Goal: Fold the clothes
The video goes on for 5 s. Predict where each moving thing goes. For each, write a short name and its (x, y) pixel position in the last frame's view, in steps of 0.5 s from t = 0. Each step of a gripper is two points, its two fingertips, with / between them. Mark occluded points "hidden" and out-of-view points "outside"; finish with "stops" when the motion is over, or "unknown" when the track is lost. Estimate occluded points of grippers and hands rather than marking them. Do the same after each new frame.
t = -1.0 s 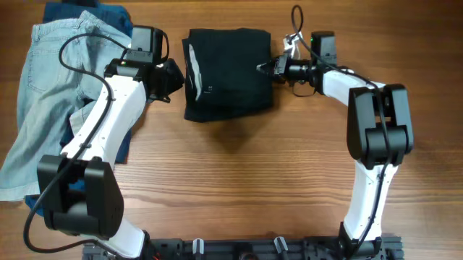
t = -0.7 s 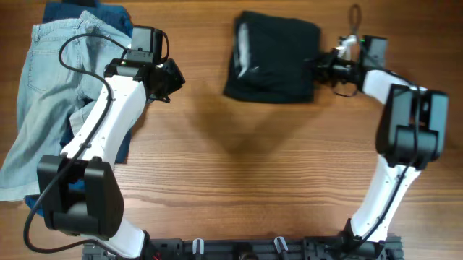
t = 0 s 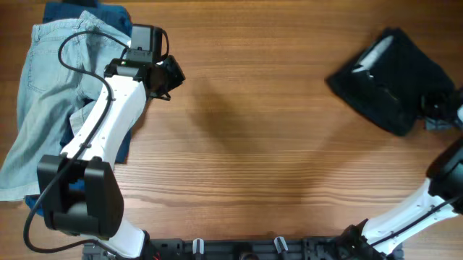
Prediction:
folded black garment: (392, 81) (427, 91) (434, 90) (430, 90) (426, 88) (425, 85) (421, 68) (423, 72) stops
robot's left gripper: (170, 81)/(177, 77) (171, 80)/(177, 76) (171, 77)/(177, 74) (171, 77)/(177, 74) (171, 77)/(177, 74) (171, 77)/(177, 73) (171, 77)/(177, 73) (171, 77)/(177, 73) (170, 75)/(178, 71) (160, 67)/(190, 51) (160, 69)/(190, 53)
robot's right gripper: (415, 109)/(415, 109) (458, 118)/(458, 118) (455, 102)/(442, 132) (429, 107)/(430, 136) (427, 103)/(429, 133) (427, 97)/(429, 128) (395, 72)/(405, 100) (423, 79)/(433, 109) (433, 75)/(444, 105) (410, 35)/(436, 56) (357, 97)/(393, 96)

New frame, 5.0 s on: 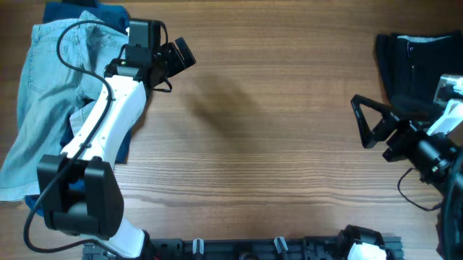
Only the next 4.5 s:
robot's left gripper: (160, 69)/(190, 53) (160, 68)/(190, 53) (160, 69)/(190, 53) (160, 69)/(190, 53) (160, 69)/(190, 53) (147, 53)/(180, 39) (126, 73)/(169, 80) (124, 131)/(162, 133) (125, 139)/(160, 139) (125, 139)/(160, 139)
robot's right gripper: (357, 98)/(391, 98) (377, 97)/(404, 120) (335, 119)/(379, 112) (321, 136)/(359, 131) stops

